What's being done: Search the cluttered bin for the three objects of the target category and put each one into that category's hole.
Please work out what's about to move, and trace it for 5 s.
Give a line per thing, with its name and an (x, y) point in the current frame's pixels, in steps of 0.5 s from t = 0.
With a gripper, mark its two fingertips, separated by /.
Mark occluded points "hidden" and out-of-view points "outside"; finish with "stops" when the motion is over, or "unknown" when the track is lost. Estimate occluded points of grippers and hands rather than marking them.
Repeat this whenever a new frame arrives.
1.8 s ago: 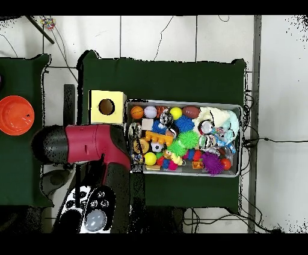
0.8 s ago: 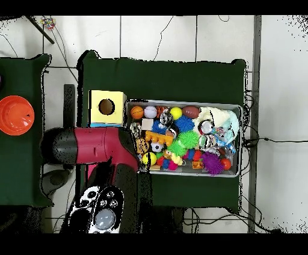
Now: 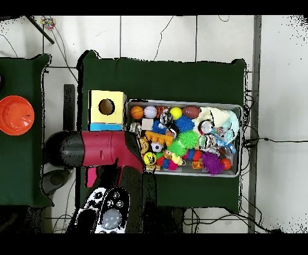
gripper: (112, 141)/(116, 141) (112, 141)/(116, 141) (112, 140)/(116, 140) (112, 140)/(116, 140) (111, 141)/(115, 141) (110, 140)/(114, 140) (106, 141)/(110, 141) (105, 141)/(108, 141) (104, 140)/(108, 140) (104, 137)/(108, 137) (107, 138)/(111, 138)

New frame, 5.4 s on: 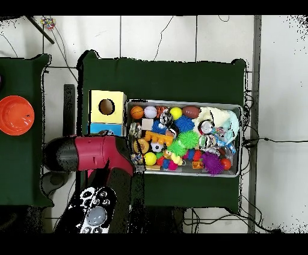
gripper: (111, 139)/(115, 139) (112, 140)/(115, 140) (112, 143)/(116, 143) (112, 143)/(115, 143) (110, 143)/(114, 144) (105, 145)/(115, 146) (106, 152)/(116, 153) (106, 155)/(116, 156) (114, 152)/(124, 153) (137, 143)/(147, 145) (163, 136)/(173, 139)

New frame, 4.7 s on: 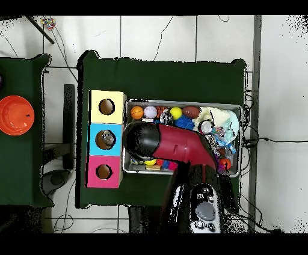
gripper: (151, 138)/(161, 141) (178, 133)/(188, 136) (192, 122)/(203, 126) (207, 114)/(217, 118) (213, 108)/(223, 111) (215, 106)/(225, 108) (219, 106)/(229, 108) (229, 109)/(239, 111) (237, 116)/(247, 119) (234, 127)/(244, 130) (220, 130)/(229, 132)

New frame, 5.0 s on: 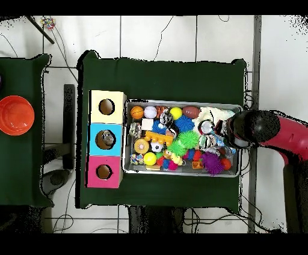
gripper: (222, 131)/(232, 133) (216, 125)/(225, 127) (220, 120)/(229, 122) (222, 122)/(231, 124) (223, 121)/(232, 122) (223, 126)/(232, 127) (215, 135)/(224, 136) (212, 137)/(221, 138) (214, 137)/(223, 137) stops

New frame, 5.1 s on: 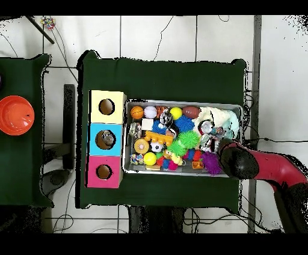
gripper: (215, 138)/(224, 138) (218, 140)/(228, 139) (222, 140)/(231, 139) (230, 143)/(240, 143) (231, 143)/(240, 143) (225, 138)/(234, 139) (224, 137)/(233, 137) (221, 136)/(230, 137) (216, 135)/(223, 137) (214, 138)/(214, 138) (212, 137)/(215, 137)

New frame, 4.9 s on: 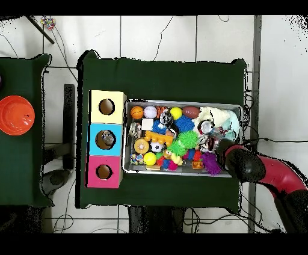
gripper: (212, 137)/(215, 137) (208, 134)/(217, 135) (212, 131)/(221, 131) (217, 128)/(226, 128) (213, 133)/(222, 132) (208, 136)/(217, 135) (211, 135)/(221, 134) (223, 133)/(233, 132) (228, 133)/(238, 133) (224, 136)/(233, 135) (221, 135)/(230, 134)

